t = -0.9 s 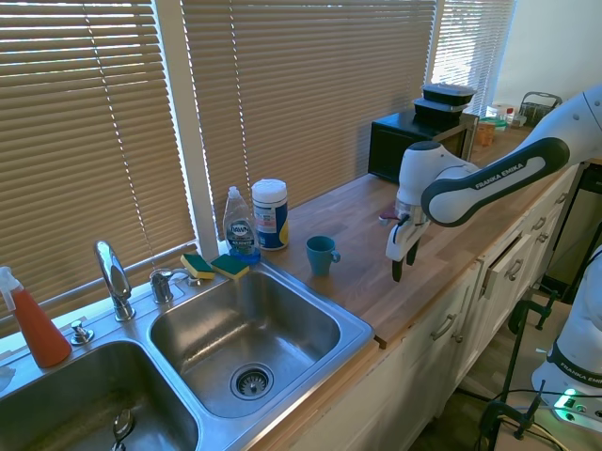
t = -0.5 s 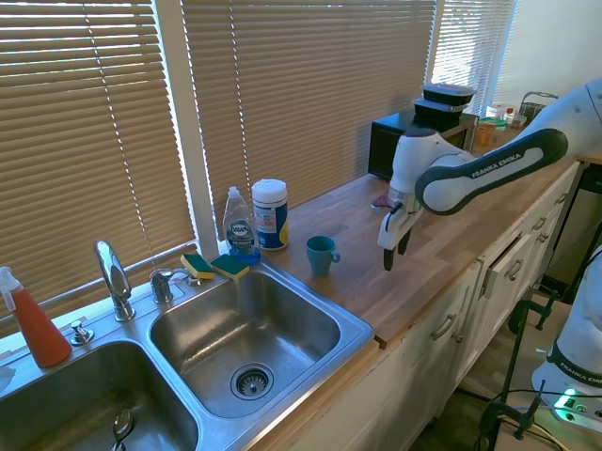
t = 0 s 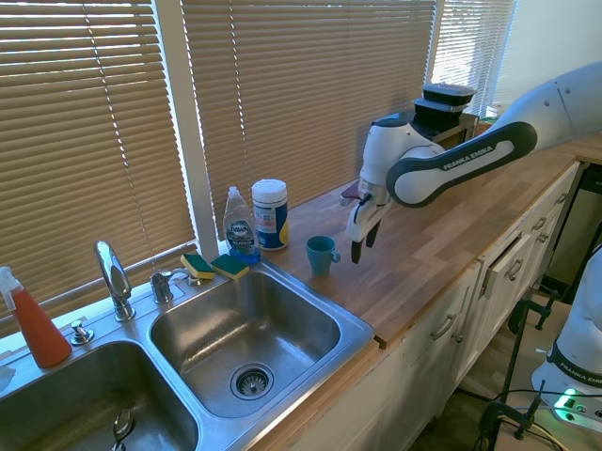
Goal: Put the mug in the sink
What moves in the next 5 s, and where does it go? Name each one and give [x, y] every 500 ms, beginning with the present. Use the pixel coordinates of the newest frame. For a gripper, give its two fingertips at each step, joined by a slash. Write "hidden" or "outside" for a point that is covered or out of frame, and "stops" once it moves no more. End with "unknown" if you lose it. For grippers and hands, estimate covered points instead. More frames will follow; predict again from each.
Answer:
teal mug: [322, 256] [322, 256] [322, 256] [322, 256] [322, 256] [321, 256] [319, 255] [309, 262] [287, 285] [264, 308] [250, 324]
robot gripper: [355, 263]/[369, 247] [319, 252]/[335, 237] [312, 258]/[329, 244] [309, 267]/[325, 251] [307, 272]/[321, 258] [310, 268]/[315, 264] [308, 266]/[312, 262] [299, 272]/[303, 268] [278, 295]/[281, 291] [256, 318]/[260, 314] [243, 334]/[248, 329]

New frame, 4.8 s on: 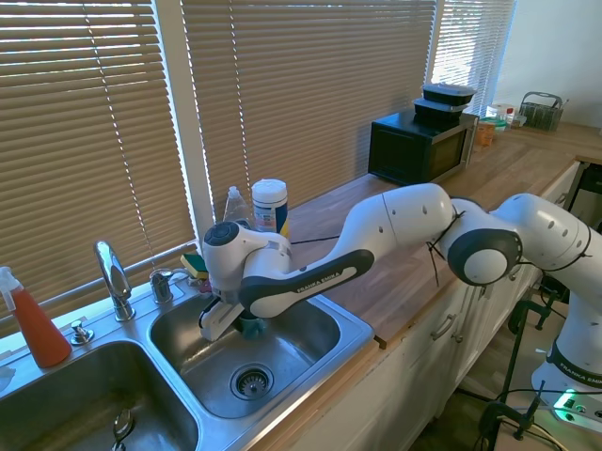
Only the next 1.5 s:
teal mug: [250, 321] [251, 329] [252, 337] [252, 342]
robot gripper: [243, 332]/[246, 328] [243, 338]/[250, 332] [243, 345]/[253, 336] [244, 350]/[256, 338]

